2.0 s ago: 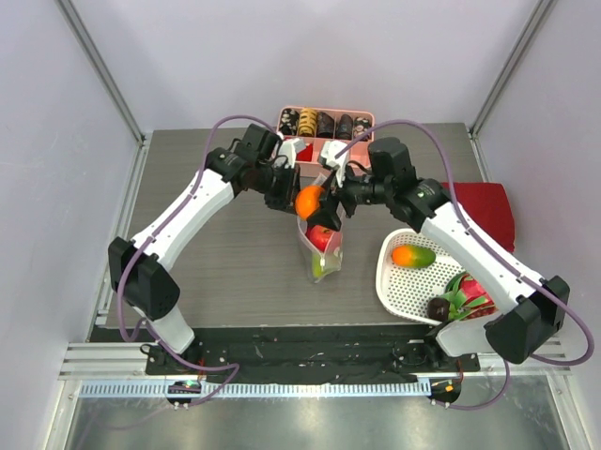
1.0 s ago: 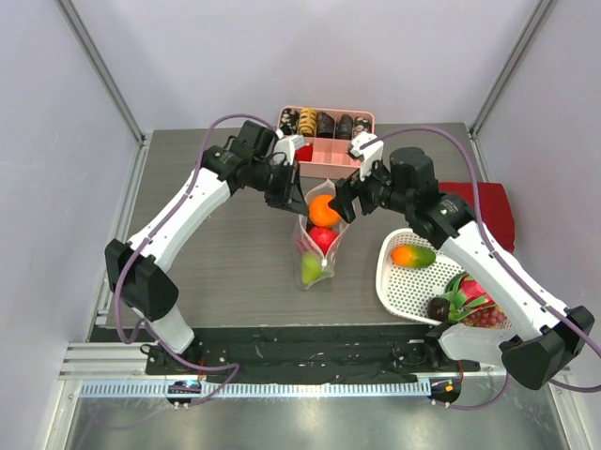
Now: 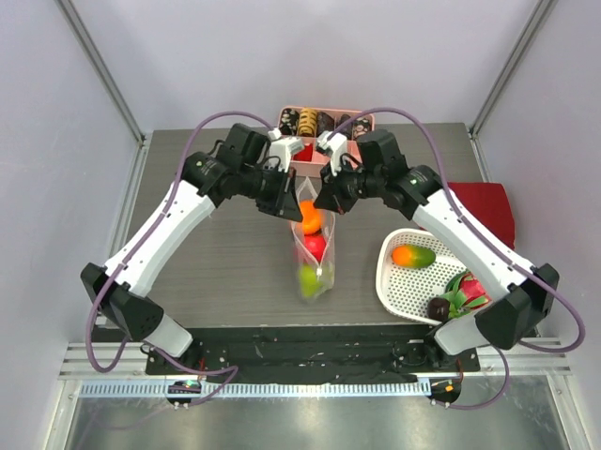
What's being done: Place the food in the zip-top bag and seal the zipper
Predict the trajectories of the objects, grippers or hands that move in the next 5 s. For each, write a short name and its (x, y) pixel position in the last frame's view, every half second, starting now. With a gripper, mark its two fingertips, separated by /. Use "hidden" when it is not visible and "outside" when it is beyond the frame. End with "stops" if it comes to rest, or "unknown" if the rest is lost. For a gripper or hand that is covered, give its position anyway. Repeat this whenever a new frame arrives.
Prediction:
clear polka-dot zip-top bag: (313, 240) (295, 250) (299, 247) (300, 247) (302, 246) (306, 241) (307, 242) (302, 234) (301, 222) (288, 217) (292, 217)
orange: (308, 217) (301, 227) (301, 222) (303, 221) (304, 221) (309, 218) (309, 216) (301, 207) (296, 199) (280, 193) (282, 195)
orange-green mango: (413, 256) (413, 256) (413, 256) (414, 257) (406, 243) (367, 171) (322, 200) (312, 218) (303, 237) (300, 228) (304, 227)
green pear: (309, 279) (277, 281) (285, 279) (286, 278) (288, 278) (293, 275) (296, 273) (301, 267) (291, 257) (288, 251) (300, 251)
red apple: (314, 246) (296, 256) (299, 252) (301, 252) (303, 252) (307, 249) (309, 247) (304, 239) (299, 226) (286, 221) (290, 223)
red apple: (305, 251) (272, 254) (276, 254) (278, 253) (279, 253) (285, 251) (286, 250) (286, 246) (283, 233) (269, 233) (279, 236)
dark purple fruit: hidden (274, 233) (277, 232) (279, 231) (280, 230) (285, 229) (285, 228) (282, 223) (279, 212) (262, 212) (269, 216)
left gripper: (300, 222)/(303, 220) (297, 228)/(300, 226) (298, 222)/(300, 220) (299, 221)/(301, 219) (299, 221)/(302, 219) (301, 218)/(304, 216) (301, 215)/(304, 213) (295, 205)/(298, 203) (286, 198)/(288, 196) (279, 190)/(281, 187) (275, 191)/(277, 188)
right gripper: (317, 208)/(314, 205) (354, 224)/(330, 211) (410, 274)/(376, 255) (413, 277)/(382, 261) (409, 258)/(389, 237) (374, 177)/(351, 164) (332, 194)/(306, 186) (324, 211)/(298, 204) (332, 202)/(304, 191) (339, 268)/(315, 249) (328, 246)/(313, 228)

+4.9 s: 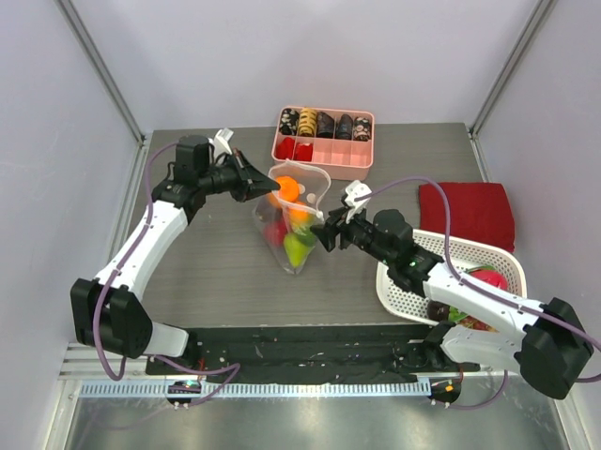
clear polka-dot zip-top bag: (292, 215) (293, 223) (295, 230) (296, 235) (300, 238) (301, 238) (297, 243) (299, 246) stops
orange: (285, 191) (278, 204) (277, 211) (277, 216) (278, 218) (280, 217) (272, 229) (272, 235) (277, 237) stops
orange-green mango: (303, 224) (307, 233) (307, 243) (309, 250) (311, 252) (310, 253) (311, 254) (315, 252) (320, 251) stops
green pear: (296, 248) (311, 255) (317, 262) (320, 266) (323, 266) (323, 266) (326, 263) (329, 264) (333, 265) stops
red apple: (289, 221) (293, 228) (296, 230) (299, 233) (301, 236) (301, 236) (297, 242) (298, 244) (302, 244) stops
red apple: (275, 233) (290, 243) hidden hidden hidden hidden hidden hidden (304, 257) stops
dark purple fruit: (267, 211) (274, 227) hidden hidden hidden hidden hidden hidden hidden hidden (282, 253)
left gripper: (279, 188)/(281, 186) (266, 195)/(267, 193) (267, 221)/(265, 202) (295, 242)/(296, 219) (314, 251)/(320, 229) (319, 247)/(323, 235) (321, 246)/(324, 241) (310, 238)/(311, 234) (292, 227)/(293, 223) (266, 220)/(267, 216) (249, 220)/(251, 206)
right gripper: (330, 251)/(311, 229) (325, 235)/(318, 226) (322, 239)/(320, 235) (323, 245)/(322, 242) (325, 246)/(324, 242) (326, 246)/(325, 242) (327, 246)/(326, 243) (333, 248)/(332, 244) (341, 249)/(339, 246) (345, 250)/(343, 247) (346, 253)/(345, 249)

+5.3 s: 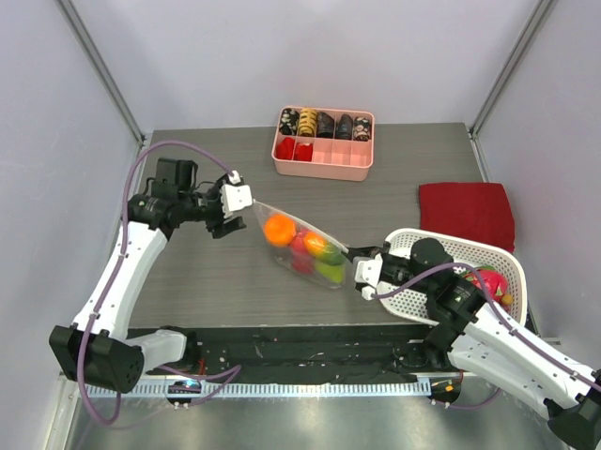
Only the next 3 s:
clear polka-dot zip-top bag: (302, 246) (304, 251) (299, 241) (291, 217) (294, 219) (298, 248) (300, 258)
orange: (279, 230) (279, 233) (271, 224) (265, 210) (271, 224) (274, 252) (275, 261)
orange-green mango: (324, 248) (323, 250) (318, 237) (313, 215) (318, 225) (321, 259) (322, 270)
green pear: (330, 269) (329, 271) (322, 260) (316, 227) (324, 210) (324, 231) (324, 238)
red apple: (303, 243) (301, 245) (296, 237) (290, 217) (296, 218) (299, 242) (300, 249)
red apple: (302, 262) (301, 263) (295, 255) (285, 242) hidden (299, 225) (299, 225)
dark purple fruit: (282, 251) (283, 253) (274, 247) (261, 234) hidden (273, 232) (273, 232)
left gripper: (246, 225)/(250, 198) (284, 230)/(288, 210) (296, 216)/(298, 212) (291, 198)/(293, 194) (301, 224)/(299, 217) (307, 246)/(295, 230) (255, 198)/(237, 161)
right gripper: (345, 254)/(344, 250) (343, 256)/(342, 252) (340, 258)/(344, 241) (347, 257)/(348, 221) (366, 242)/(346, 214) (369, 224)/(353, 200) (385, 222)/(373, 197)

